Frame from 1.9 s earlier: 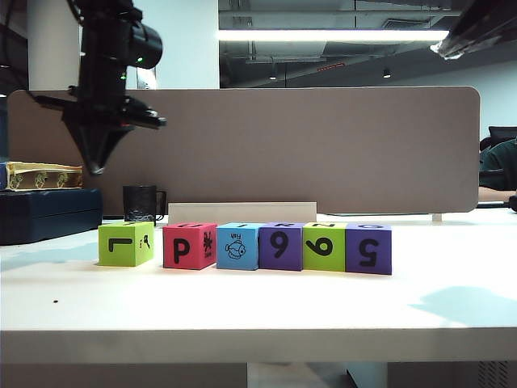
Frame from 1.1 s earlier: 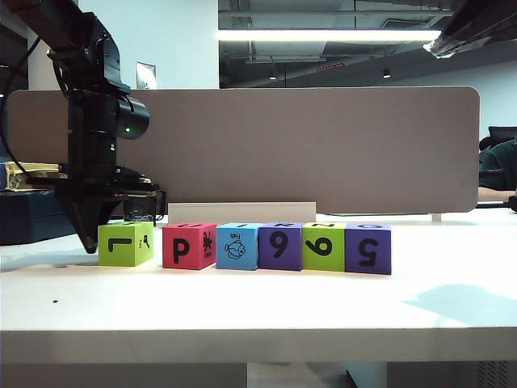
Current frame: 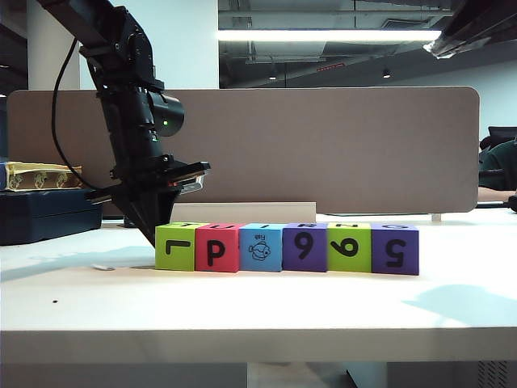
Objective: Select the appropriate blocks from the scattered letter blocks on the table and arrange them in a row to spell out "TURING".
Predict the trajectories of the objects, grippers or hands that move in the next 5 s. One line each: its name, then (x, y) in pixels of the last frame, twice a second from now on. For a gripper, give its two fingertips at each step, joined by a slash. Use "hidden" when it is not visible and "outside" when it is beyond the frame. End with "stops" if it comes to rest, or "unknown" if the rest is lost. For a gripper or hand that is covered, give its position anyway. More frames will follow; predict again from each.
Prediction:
green block with letters T and L: (180, 247) (195, 248) (210, 250) (216, 251) stops
red block with letters U and P: (220, 247) (237, 249) (253, 250) (258, 251) stops
blue block with letter I and fish: (263, 247) (280, 248) (297, 249) (304, 249) stops
purple block with R and 9: (305, 247) (323, 247) (341, 248) (347, 248) stops
green block with N and 6: (349, 247) (367, 247) (384, 247) (391, 247) stops
purple block with G and 5: (394, 248) (412, 248) (429, 248) (435, 248) stops
robot's left gripper: (161, 252)/(161, 252) (166, 253)/(166, 252) (190, 254)/(190, 254) (145, 242)/(145, 242) (252, 151)/(253, 150) (281, 136)/(281, 135) (290, 133)/(290, 133) (299, 129)/(299, 128) (321, 111)/(322, 110) (304, 82)/(304, 82) outside
robot's right gripper: (433, 50)/(433, 50) (433, 50)/(433, 50) (436, 54)/(436, 54) (459, 83)/(459, 83) (483, 105)/(483, 105) (493, 113)/(493, 113) stops

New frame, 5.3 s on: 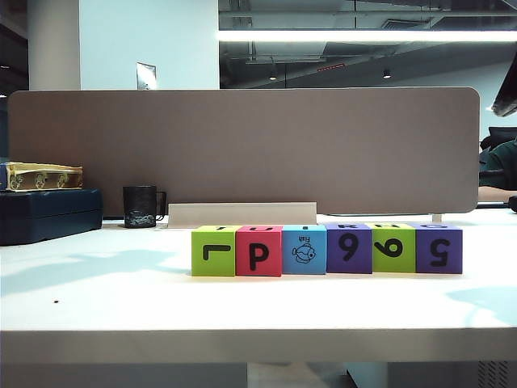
robot's right gripper: (494, 114)/(494, 114) (494, 113)/(494, 113) (493, 113)/(493, 113) (493, 113)/(493, 113) (493, 113)/(493, 113) (493, 113)/(493, 113) (493, 113)/(493, 113) (493, 113)/(493, 113) (511, 70)/(511, 70) outside outside

